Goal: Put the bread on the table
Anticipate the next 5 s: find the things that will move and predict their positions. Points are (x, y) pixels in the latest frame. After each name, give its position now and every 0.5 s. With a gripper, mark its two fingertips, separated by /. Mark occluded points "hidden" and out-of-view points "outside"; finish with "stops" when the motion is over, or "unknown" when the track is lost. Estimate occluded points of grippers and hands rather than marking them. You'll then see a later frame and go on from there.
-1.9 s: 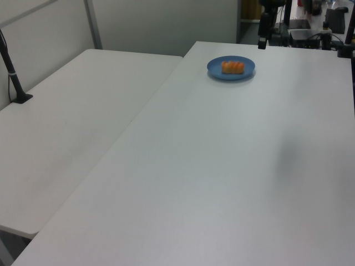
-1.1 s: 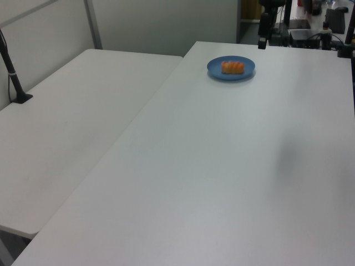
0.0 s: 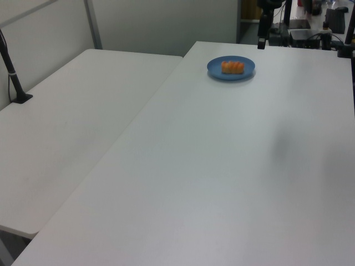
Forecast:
orange bread roll: (232, 68) (232, 68) (232, 68) (232, 68) (232, 68) (232, 68) (232, 68) (232, 68) (231, 64) (230, 50) (230, 36)
gripper: (264, 40)/(261, 49) (255, 32)/(250, 41) (244, 32)/(239, 41) (242, 35)/(236, 45) (238, 49)/(232, 60) (236, 55)/(229, 66) (237, 61)/(231, 71) (235, 66)/(231, 72) (234, 65)/(230, 71) (232, 51)/(229, 57) (232, 34)/(229, 40)

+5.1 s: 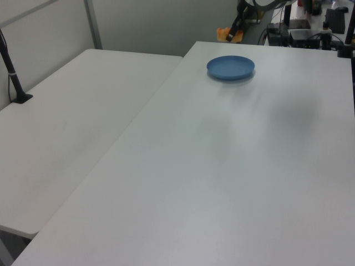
orange bread roll: (230, 35) (231, 48) (221, 73) (210, 111) (198, 143) (187, 164) (183, 168) stops
gripper: (231, 35)/(228, 41) (234, 47)/(230, 52) (225, 73)/(220, 78) (215, 108)/(211, 116) (199, 147)/(193, 156) (191, 163)/(185, 172) (188, 162)/(180, 176) (193, 142)/(181, 159) (229, 89)/(212, 102) (274, 45)/(256, 52) (279, 35)/(269, 41)

